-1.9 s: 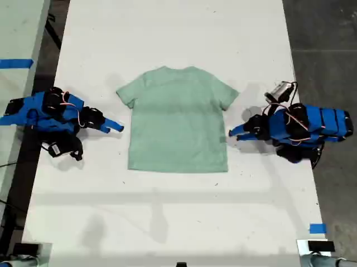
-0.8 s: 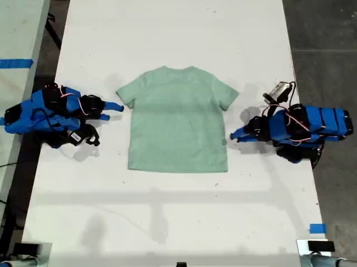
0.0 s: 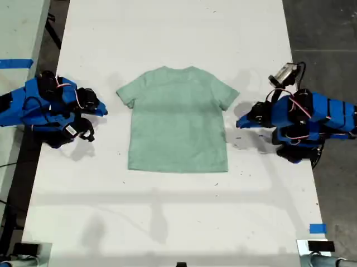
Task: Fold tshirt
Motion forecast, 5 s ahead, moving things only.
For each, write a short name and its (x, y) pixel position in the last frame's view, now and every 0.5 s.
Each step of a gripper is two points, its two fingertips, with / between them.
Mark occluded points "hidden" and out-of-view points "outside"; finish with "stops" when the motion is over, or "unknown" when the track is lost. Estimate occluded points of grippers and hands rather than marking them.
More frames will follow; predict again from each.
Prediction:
left gripper: (107, 113)/(103, 115) (103, 76)/(99, 77) (103, 74)/(99, 76) (104, 74)/(100, 76) (104, 76)/(100, 78) (106, 77)/(101, 78) (110, 78)/(101, 79) (115, 77)/(103, 79) (137, 75)/(115, 77) (147, 90)/(133, 88) (158, 89)/(149, 89)
right gripper: (237, 125)/(240, 127) (239, 86)/(246, 88) (230, 87)/(245, 91) (228, 90)/(241, 93) (238, 93)/(241, 93) (222, 81)/(224, 81) (191, 89)/(201, 90) (187, 85)/(206, 88) (209, 89)/(226, 92) (216, 95)/(232, 98) (220, 99)/(235, 102)

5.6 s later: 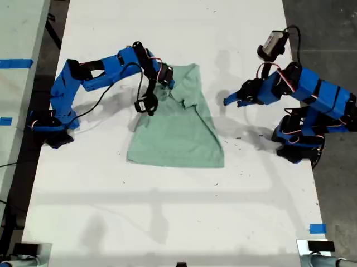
left gripper: (171, 88)/(168, 90) (173, 81)/(155, 78) (136, 117)/(116, 113) (137, 123)/(117, 119) (139, 130)/(119, 125) (138, 131)/(119, 126) (138, 131)/(118, 126) (137, 131)/(116, 126) (140, 135)/(122, 131) (140, 141)/(133, 140) (139, 135)/(136, 136)
right gripper: (224, 103)/(238, 106) (223, 106)/(238, 109) (222, 130)/(240, 131) (222, 140)/(233, 141) (222, 151)/(226, 151) (217, 150)/(220, 151) (192, 149)/(198, 149) (182, 144)/(203, 143) (202, 139)/(223, 139) (209, 139)/(228, 139) (210, 139)/(227, 140)

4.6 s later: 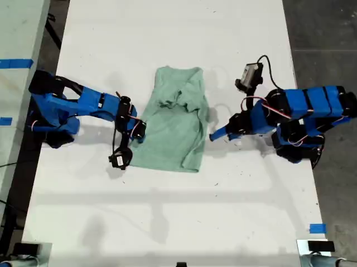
light green t-shirt: (172, 122) (170, 122) (174, 120) (172, 119) (171, 118) (171, 118) (171, 118) (171, 118) (172, 118) (174, 128) (175, 144)
left gripper: (141, 142)/(136, 141) (138, 133)/(136, 134) (166, 143)/(163, 142) (158, 137)/(147, 135) (156, 141)/(140, 136) (155, 147)/(136, 140) (155, 152)/(132, 145) (158, 155)/(142, 152) (156, 156)/(148, 155) (154, 162)/(150, 163) (154, 172)/(150, 173)
right gripper: (210, 139)/(229, 139) (210, 139)/(227, 140) (210, 139)/(226, 141) (215, 142)/(233, 144) (208, 148)/(225, 148) (197, 154)/(214, 152) (186, 161)/(203, 156) (171, 165)/(185, 161) (174, 164)/(182, 161) (184, 170)/(187, 169) (193, 182)/(196, 183)

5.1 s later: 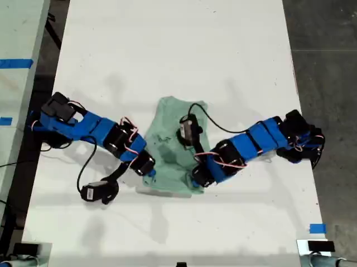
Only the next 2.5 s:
light green t-shirt: (176, 147) (180, 111) (180, 107) stops
left gripper: (153, 174)/(150, 175) (167, 89)/(163, 91) (170, 92)/(158, 92) (150, 94)/(138, 93) (118, 118)/(113, 121) (117, 121)/(110, 123)
right gripper: (195, 184)/(197, 185) (206, 108)/(209, 108) (201, 112)/(209, 108) (213, 119)/(219, 118) (236, 136)/(239, 138) (236, 140)/(239, 140)

